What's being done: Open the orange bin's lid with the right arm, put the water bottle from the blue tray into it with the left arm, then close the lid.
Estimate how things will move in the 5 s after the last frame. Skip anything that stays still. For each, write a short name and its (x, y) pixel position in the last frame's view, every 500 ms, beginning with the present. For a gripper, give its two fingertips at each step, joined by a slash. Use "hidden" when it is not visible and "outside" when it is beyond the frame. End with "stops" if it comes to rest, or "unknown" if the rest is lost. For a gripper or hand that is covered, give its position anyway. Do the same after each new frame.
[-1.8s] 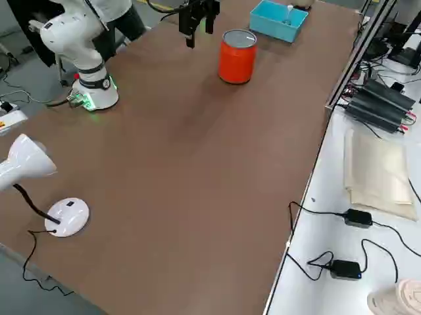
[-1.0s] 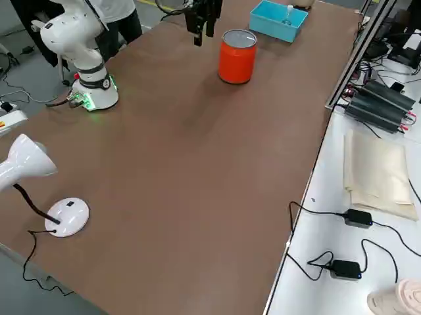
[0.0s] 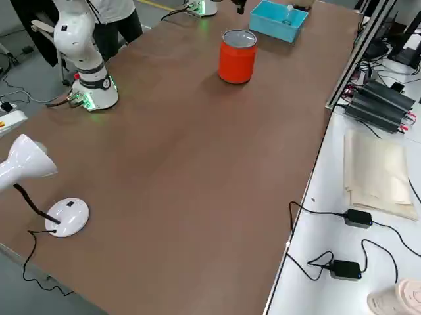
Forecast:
clear water bottle: (287, 20) (287, 20) (287, 20) (287, 20) (287, 18) (289, 10) (291, 1) (280, 1) (269, 1) (260, 7) (250, 19)
robot's left gripper: (308, 0)/outside (301, 10)/(303, 5) (296, 15)/(299, 11) (296, 16)/(298, 13) (297, 15)/(298, 13) (301, 0)/outside outside outside outside outside (255, 9)/(253, 7)
robot's right gripper: (241, 13)/(242, 13) (240, 20)/(241, 20) (244, 28)/(244, 28) (246, 35)/(246, 35) (247, 36)/(247, 36) (247, 36)/(248, 36) (247, 35)/(247, 34) (245, 21)/(245, 21) (240, 18)/(241, 18) (229, 27)/(230, 27) (223, 35)/(224, 34)

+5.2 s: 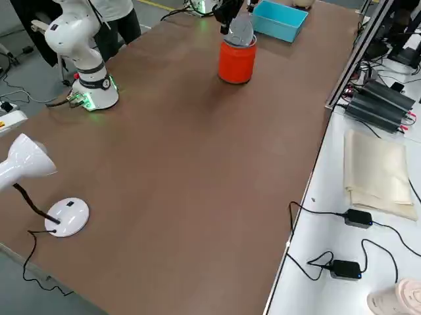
robot's left gripper: (255, 15)/(254, 12) (259, 17)/(257, 13) (289, 3)/outside outside outside outside outside stops
robot's right gripper: (224, 34)/(225, 34) (225, 32)/(225, 32) (227, 29)/(227, 29) (238, 20)/(238, 20) (239, 23)/(240, 23) (242, 26)/(242, 26) (244, 30)/(244, 30) (243, 38)/(243, 37) (243, 38)/(244, 38) (244, 38)/(244, 38) (243, 34)/(243, 34)

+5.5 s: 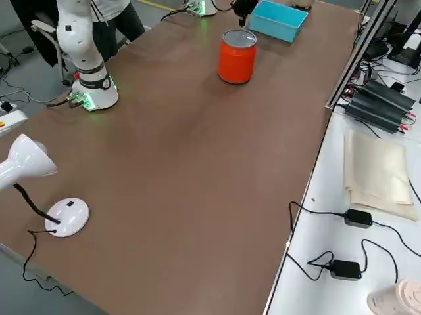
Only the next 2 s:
robot's right gripper: (242, 25)/(243, 25) (234, 33)/(243, 29) (216, 46)/(233, 37) (202, 50)/(219, 38) (194, 53)/(211, 41)

